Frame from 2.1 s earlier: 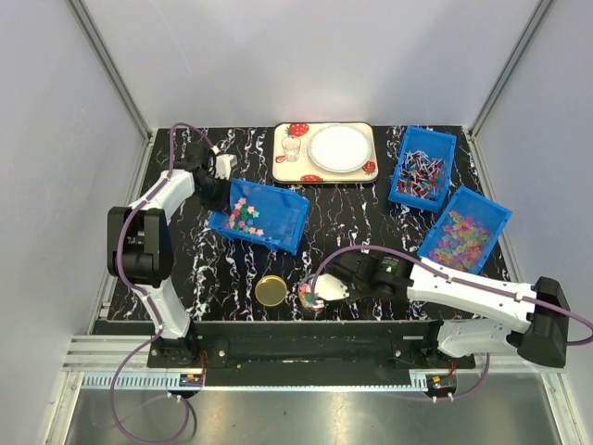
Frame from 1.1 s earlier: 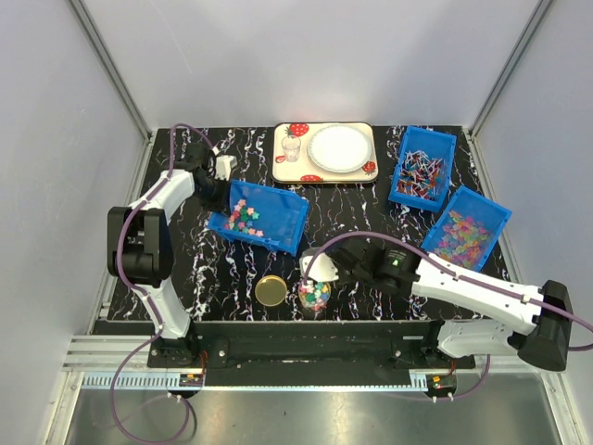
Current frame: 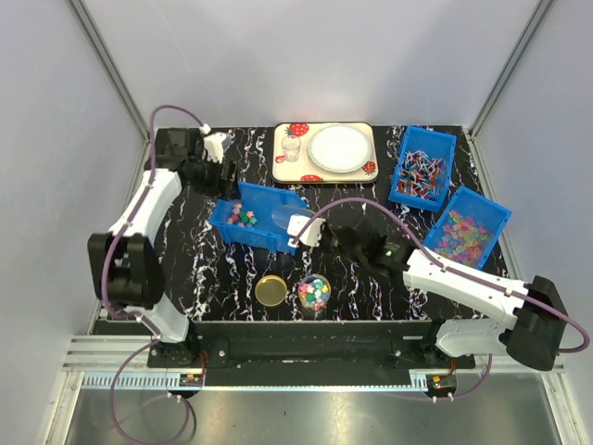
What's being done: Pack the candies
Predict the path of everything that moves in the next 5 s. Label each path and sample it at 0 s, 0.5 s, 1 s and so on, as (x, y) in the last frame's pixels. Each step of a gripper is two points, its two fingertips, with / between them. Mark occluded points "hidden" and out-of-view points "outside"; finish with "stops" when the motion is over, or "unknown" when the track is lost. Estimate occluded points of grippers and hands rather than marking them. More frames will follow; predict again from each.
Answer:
clear plastic scoop: (298, 222) (292, 216) (292, 218) (292, 218) (292, 218) (292, 219) (292, 218) (293, 218) (290, 223) (286, 219) (280, 212)
robot's left gripper: (218, 193)/(241, 198) (259, 189)/(267, 201) (276, 203)/(280, 210) (281, 210)/(281, 210) (281, 212)/(281, 212) (280, 211)/(280, 211) (277, 208)/(278, 210) (276, 207)/(278, 210) (276, 207)/(279, 212) (279, 211)/(279, 211) (268, 204)/(268, 204)
robot's right gripper: (322, 231)/(325, 221) (317, 226)/(320, 217) (316, 228)/(319, 219) (315, 230)/(318, 220) (314, 230)/(319, 219) (311, 232)/(316, 222) (310, 228)/(315, 219) (309, 232)/(314, 223) (308, 231)/(312, 222) (306, 231)/(309, 221) (301, 226)/(306, 214)

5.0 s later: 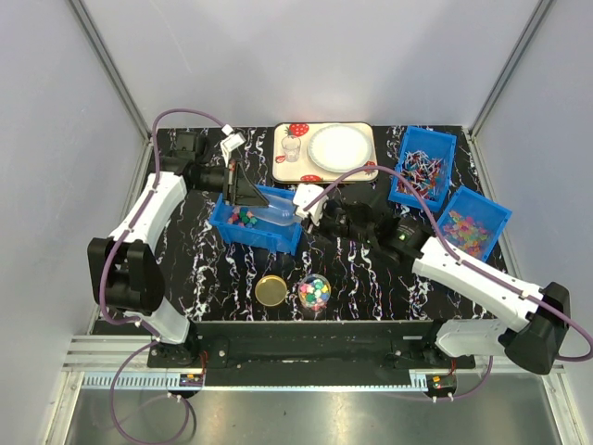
clear plastic scoop: (281, 212) (275, 210) (273, 211) (275, 214) (282, 219) (294, 224) (299, 226) stops
robot's left gripper: (269, 204)/(269, 204) (267, 203)/(267, 203) (266, 204)/(266, 204) (269, 206)/(269, 206) (259, 196)/(261, 202) (229, 186)/(245, 194) (199, 196)/(226, 198) (210, 204)/(228, 207) (214, 219)/(224, 221) (218, 224)/(224, 225) (224, 224)/(225, 224)
robot's right gripper: (301, 226)/(306, 214) (293, 229)/(299, 212) (291, 222)/(294, 213) (295, 224)/(298, 216) (299, 229)/(301, 220) (317, 234)/(319, 224) (318, 236)/(321, 227) (318, 239)/(321, 229) stops

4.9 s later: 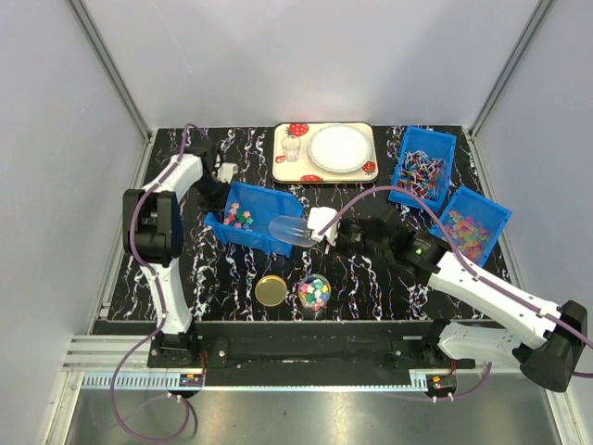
blue bin of star candies: (255, 218) (262, 218) (267, 218) (268, 218) (268, 215) (268, 213) (268, 215) (267, 219) (267, 218) stops
clear plastic scoop: (298, 233) (297, 218) (289, 211) (271, 216) (263, 216) (259, 215) (257, 218) (255, 221) (258, 222) (263, 220) (270, 216)
robot's left gripper: (222, 224)/(223, 225) (234, 214)/(235, 214) (240, 221)/(241, 222) (242, 230)/(243, 230) (246, 227)/(247, 227) (240, 219)/(241, 219) (239, 220)/(240, 220) (237, 226)/(238, 226) (239, 225)/(240, 225) (240, 220)/(241, 220) (240, 220)/(241, 220)
robot's right gripper: (318, 242)/(321, 233) (319, 230)/(321, 221) (328, 222)/(328, 213) (316, 206)/(314, 197) (311, 214)/(307, 206) (301, 218)/(297, 210) (292, 225)/(290, 217) (281, 234)/(280, 226) (282, 236)/(283, 228) (277, 230)/(279, 222) (283, 221)/(286, 213)

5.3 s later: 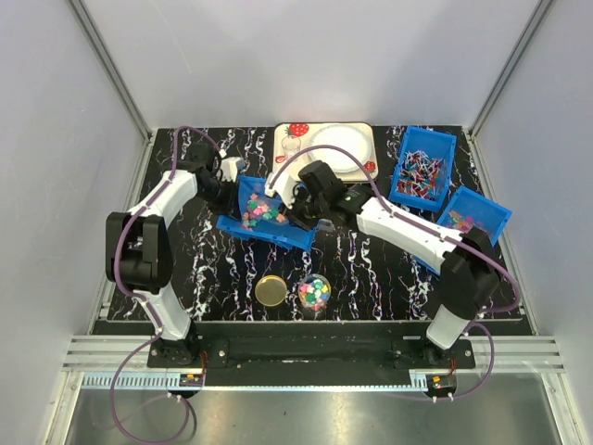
clear plastic scoop: (276, 212) (282, 206) (284, 207) (285, 206) (285, 206) (286, 204) (288, 202) (290, 201) (291, 200) (294, 198) (303, 207)
robot's right gripper: (291, 223)/(294, 215) (295, 215)/(298, 208) (299, 218)/(302, 211) (300, 217)/(304, 209) (300, 217)/(304, 209) (300, 217)/(303, 209) (301, 214)/(305, 206) (302, 213)/(306, 205) (303, 211)/(307, 204) (305, 211)/(309, 203) (314, 208)/(318, 199)

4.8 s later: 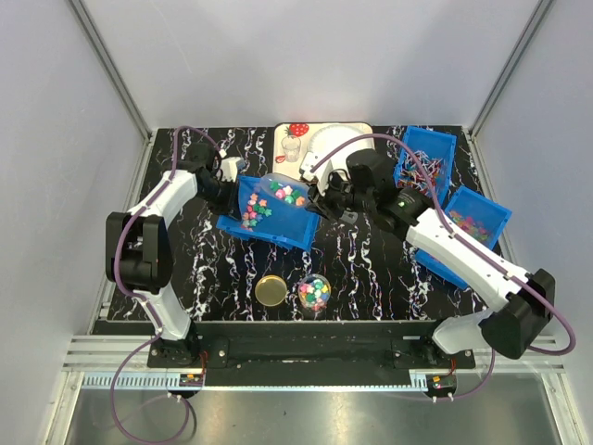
clear plastic scoop: (296, 197) (311, 217) (328, 256) (336, 281) (330, 291) (329, 290) (328, 286) (329, 291) (333, 289) stops
robot's right gripper: (307, 207)/(311, 199) (324, 221)/(327, 212) (348, 262)/(348, 252) (360, 287)/(360, 278) (361, 288)/(360, 279) (361, 287)/(360, 278) (356, 282)/(356, 273) (361, 287)/(360, 278) (367, 289)/(366, 280) (363, 288)/(363, 279) (360, 287)/(360, 278)

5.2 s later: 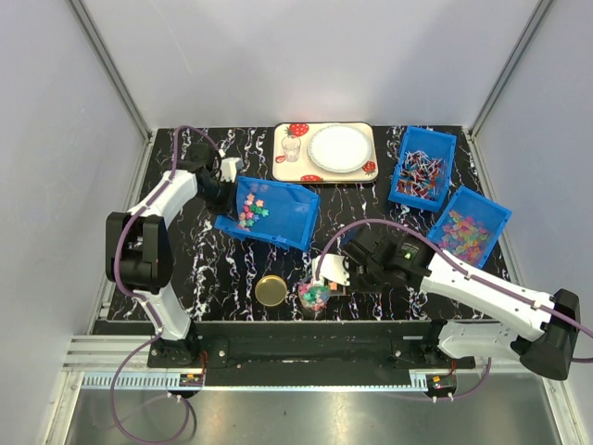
blue bin of star candies: (269, 213) (269, 213) (269, 213) (269, 213) (269, 213) (269, 213) (269, 213) (268, 213) (263, 210) (251, 203) (239, 198)
clear plastic scoop: (332, 286) (333, 286) (334, 288) (332, 288) (331, 281) (322, 295) (322, 289) (319, 266) (325, 224) (349, 214) (354, 223)
robot's left gripper: (237, 220)/(238, 220) (237, 220)/(238, 220) (237, 220)/(238, 220) (237, 220)/(238, 220) (237, 220)/(238, 220) (237, 220)/(238, 220) (237, 220)/(238, 220) (237, 220)/(238, 220) (230, 219)/(231, 219) (216, 211)/(218, 211) (204, 209)/(205, 209)
robot's right gripper: (360, 287)/(360, 278) (359, 287)/(359, 277) (368, 288)/(367, 278) (371, 283)/(370, 274) (363, 278)/(362, 269) (350, 294)/(348, 285) (350, 286)/(349, 277) (343, 270)/(342, 260) (348, 222)/(351, 213) (366, 222)/(370, 215) (363, 233)/(367, 227)

